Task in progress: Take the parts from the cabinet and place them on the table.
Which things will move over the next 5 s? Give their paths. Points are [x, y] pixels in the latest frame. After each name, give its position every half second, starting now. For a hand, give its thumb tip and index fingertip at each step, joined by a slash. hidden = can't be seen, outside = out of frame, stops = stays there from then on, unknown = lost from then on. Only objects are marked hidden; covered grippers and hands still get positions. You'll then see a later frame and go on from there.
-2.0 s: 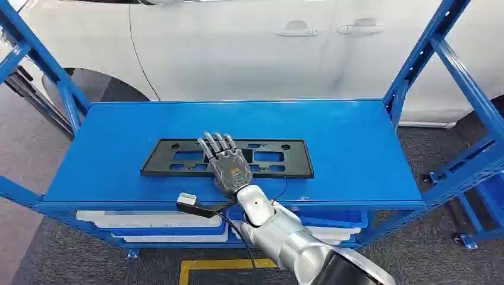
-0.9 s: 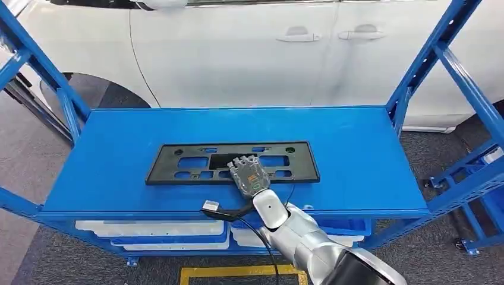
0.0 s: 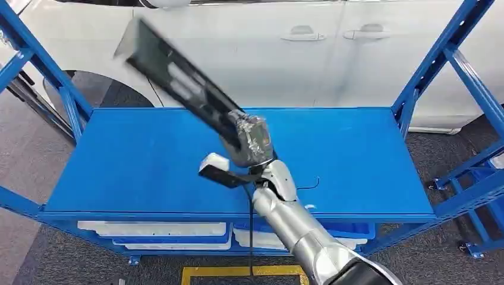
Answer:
black license plate holder: [201, 98] [386, 83] [379, 102] [378, 116] [378, 123] [378, 130] [381, 131] [386, 132] [385, 140] [388, 146] [400, 165]
right robot hand: [221, 139]/[230, 117] [360, 120]/[364, 98] [361, 162]/[366, 134] [359, 178]/[366, 150] [358, 184]/[365, 156] [357, 190]/[364, 162] [360, 190]/[367, 162] [365, 191]/[372, 163] [364, 198]/[371, 170] [365, 202]/[373, 175] [373, 218]/[382, 192]

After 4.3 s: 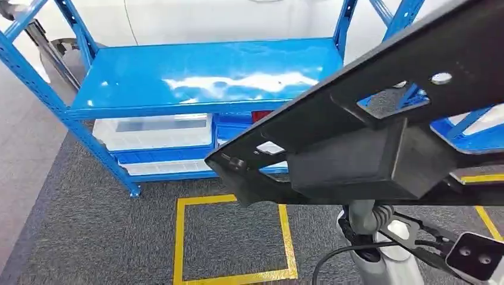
black license plate holder: [383, 138] [395, 157] [407, 177] [421, 191] [404, 173] [389, 163] [387, 171] [396, 179] [402, 179] [399, 155] [396, 144]
right robot hand: [362, 195]/[369, 168] [370, 211]/[379, 185] [378, 227]/[388, 203] [387, 239]/[398, 215] [378, 223]/[388, 200] [369, 216]/[377, 191] [369, 223]/[377, 198] [378, 229]/[386, 206] [383, 228]/[391, 205] [378, 211]/[386, 185] [375, 204]/[383, 177]

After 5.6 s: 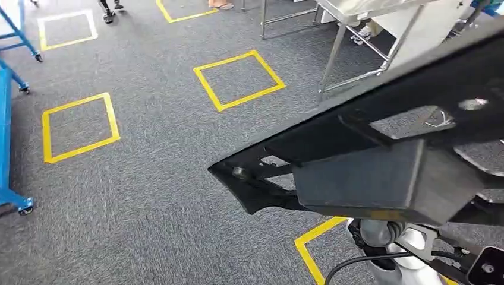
black license plate holder: [392, 156] [398, 142] [387, 150] [366, 102] [358, 126] [346, 138] [341, 134] [337, 130] [336, 126] [335, 126] [340, 125]
right robot hand: [373, 213]/[380, 187] [376, 202]/[383, 175] [368, 208]/[376, 181] [354, 164]/[358, 138] [346, 186]/[351, 159] [337, 194]/[341, 169] [332, 191]/[336, 166] [329, 187]/[333, 162] [328, 183]/[332, 158] stops

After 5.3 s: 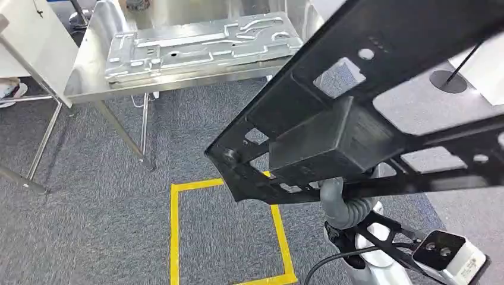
black license plate holder: [346, 124] [336, 118] [325, 112] [315, 106] [318, 103] [321, 105] [324, 105] [324, 105] [329, 105] [339, 102] [364, 102]
right robot hand: [332, 179]/[339, 155] [323, 172]/[334, 150] [313, 165]/[329, 145] [303, 157]/[324, 140] [307, 154]/[328, 137] [310, 157]/[331, 140] [312, 158]/[333, 140] [313, 160]/[334, 142] [317, 160]/[337, 142] [324, 158]/[343, 139] [350, 158]/[360, 135]

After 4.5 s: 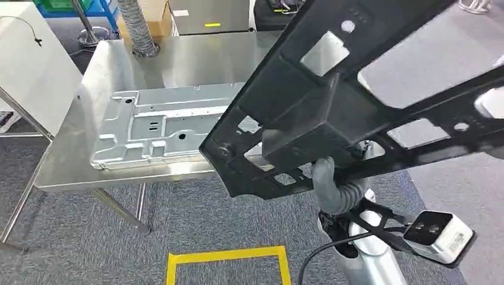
black license plate holder: [339, 102] [364, 102] [371, 92] [366, 74] [322, 76] [252, 91] [227, 119] [217, 148] [220, 155] [228, 154] [224, 163]
right robot hand: [324, 158]/[343, 139] [350, 158]/[360, 135] [358, 136]/[369, 115] [354, 100]/[374, 85] [319, 92]/[331, 79] [263, 104]/[256, 90] [244, 128]/[233, 115] [234, 152]/[221, 138] [232, 147]/[213, 121] [284, 111]/[281, 75] [451, 157]/[473, 140]

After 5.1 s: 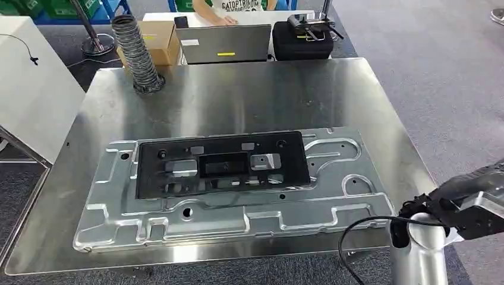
black license plate holder: [223, 165] [232, 153] [230, 138] [226, 121] [226, 105] [227, 88] [226, 70] [226, 55] [226, 43] [228, 37] [228, 35]
right robot hand: [480, 175]/[503, 161] [480, 214]/[503, 198] [436, 232]/[469, 218] outside outside outside outside outside outside outside outside

